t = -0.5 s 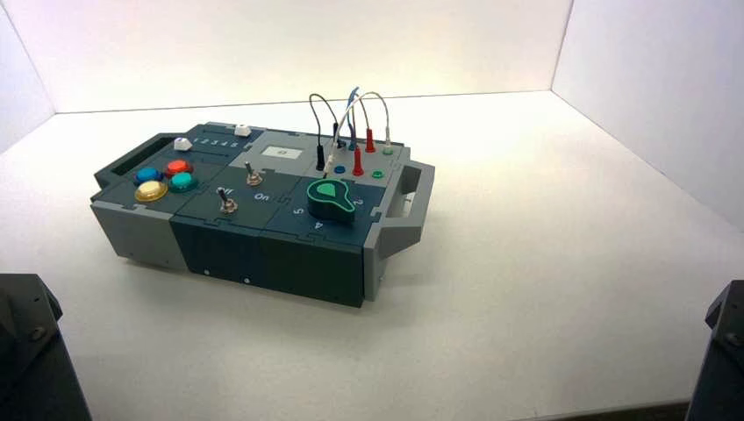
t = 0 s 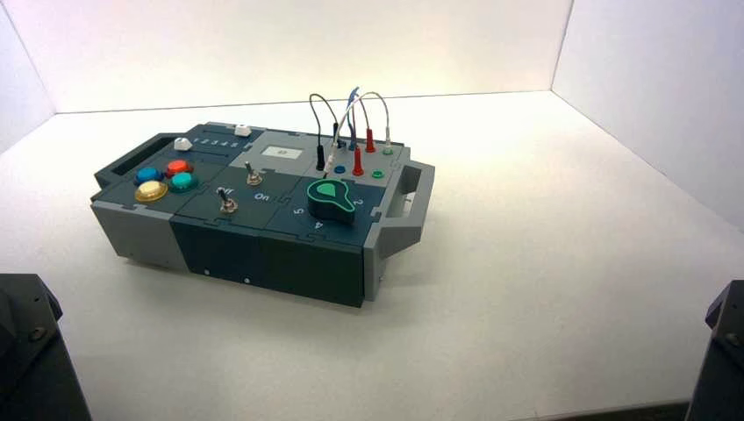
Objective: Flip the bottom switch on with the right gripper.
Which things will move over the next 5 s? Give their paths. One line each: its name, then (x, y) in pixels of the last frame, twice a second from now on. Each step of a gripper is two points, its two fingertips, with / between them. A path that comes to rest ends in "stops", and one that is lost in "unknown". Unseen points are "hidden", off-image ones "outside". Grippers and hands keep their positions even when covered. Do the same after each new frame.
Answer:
left gripper: outside outside (164, 85)/(170, 77) (170, 93)/(174, 85) (146, 9)/(151, 3) outside outside outside outside outside outside
right gripper: outside outside outside (558, 3)/(563, 8) (427, 41)/(432, 48) (305, 109)/(310, 112) (222, 152)/(226, 154) (181, 175)/(186, 176) (191, 189)/(195, 190) (197, 203)/(202, 204) (190, 200)/(195, 201)

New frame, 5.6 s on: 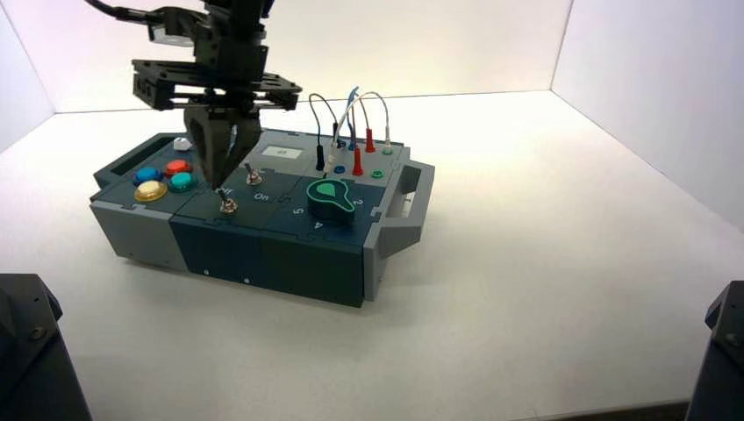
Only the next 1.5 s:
right gripper: (212, 187)/(216, 188) (212, 188)/(216, 189) (211, 190)/(216, 192) (226, 194)/(230, 195)

